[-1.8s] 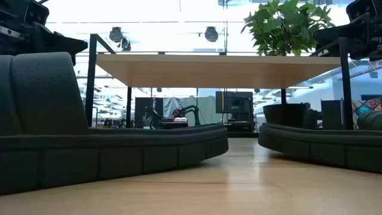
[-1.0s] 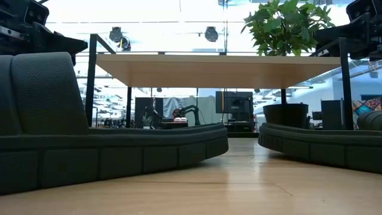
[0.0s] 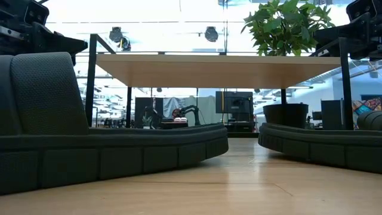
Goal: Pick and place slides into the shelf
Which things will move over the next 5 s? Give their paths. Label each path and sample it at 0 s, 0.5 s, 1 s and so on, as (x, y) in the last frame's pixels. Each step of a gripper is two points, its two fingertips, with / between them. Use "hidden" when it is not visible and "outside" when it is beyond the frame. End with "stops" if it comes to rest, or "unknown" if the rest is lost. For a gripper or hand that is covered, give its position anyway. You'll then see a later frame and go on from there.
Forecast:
robot's left gripper: (85, 45)/(83, 44) (85, 45)/(83, 44) (85, 45)/(83, 44) (85, 42)/(83, 41) (86, 40)/(84, 38) (90, 43)/(89, 43) (87, 13)/(85, 12) (90, 21)/(89, 21) (90, 23)/(89, 23) (91, 25)/(89, 25) (91, 27)/(89, 27)
robot's right gripper: (315, 35)/(315, 35) (315, 35)/(315, 35) (315, 35)/(315, 35) (315, 23)/(315, 23) (315, 24)/(315, 24) (305, 28)/(299, 34) (319, 38)/(314, 49) (346, 70)/(346, 79) (350, 77)/(353, 86) (365, 88)/(371, 95) (374, 93)/(380, 99)

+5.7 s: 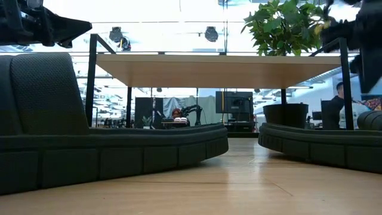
wooden shelf with black frame: (217, 78) (214, 77) (213, 76) (213, 76) (213, 76) (210, 77) (207, 78) stops
robot's left gripper: (91, 25)/(89, 24) (90, 23)/(89, 22) (91, 27)/(89, 26) (91, 29)/(90, 28) (91, 29)/(90, 28) (91, 29)/(90, 28) (91, 30)/(90, 29) (95, 37)/(94, 37) (88, 23)/(87, 23) stops
robot's right gripper: (369, 77)/(367, 90) outside outside outside (350, 15)/(350, 15) (336, 54)/(336, 54) (335, 45)/(335, 45) (325, 10)/(325, 10) (319, 14)/(319, 14) (329, 27)/(329, 27) outside

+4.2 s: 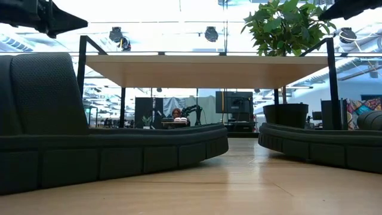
black slide sandal: (376, 127) (376, 127) (376, 127) (376, 127) (376, 127) (376, 127) (377, 126) (379, 124) (374, 107) (373, 62) (371, 30)
robot's right gripper: (320, 21)/(320, 21) (345, 30)/(345, 30) outside outside outside outside outside outside outside outside outside

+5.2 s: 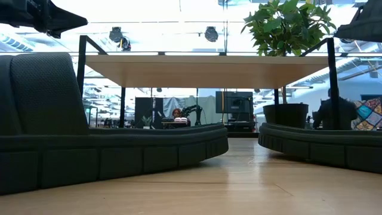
wooden shelf with black frame: (207, 78) (207, 78) (207, 78) (207, 78) (207, 78) (207, 78) (207, 78) (207, 78) (207, 78) (208, 78) (216, 76)
black slide sandal: (369, 25) (365, 21) (353, 10) (309, 3) (260, 6) (238, 24) (234, 23) (242, 27) (251, 35) (260, 43) (268, 45)
robot's right gripper: outside outside outside outside outside (251, 32)/(251, 32) (237, 22)/(237, 22) (249, 10)/(249, 10) (268, 36)/(267, 36) (267, 35)/(267, 35) (272, 45)/(272, 46)

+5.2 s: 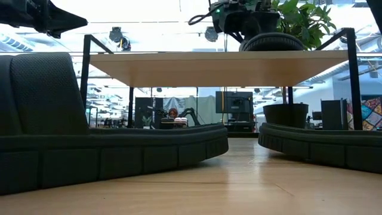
black slide sandal: (272, 45) (269, 48) (267, 51) (264, 55) stops
robot's left gripper: (87, 23)/(87, 22) (87, 23)/(87, 22) (87, 23)/(87, 22) (87, 23)/(87, 22) (87, 23)/(87, 22) (87, 23)/(87, 22) (87, 23)/(87, 22) (87, 23)/(87, 22) (87, 21)/(87, 21) (88, 22)/(87, 21) (81, 15)/(81, 14)
robot's right gripper: (274, 51)/(273, 54) (275, 54)/(269, 67) (267, 52)/(260, 65) (263, 60)/(255, 68) (262, 51)/(254, 59) (255, 38)/(248, 44) outside outside outside outside outside

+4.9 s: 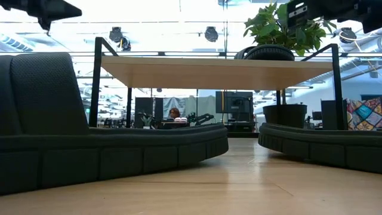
robot's left gripper: (82, 13)/(82, 12) (61, 49)/(61, 49) (58, 77)/(58, 77) (42, 97)/(44, 85) (39, 113)/(45, 98) (30, 122)/(25, 97) (30, 127)/(18, 100) (39, 45)/(39, 45) outside outside outside

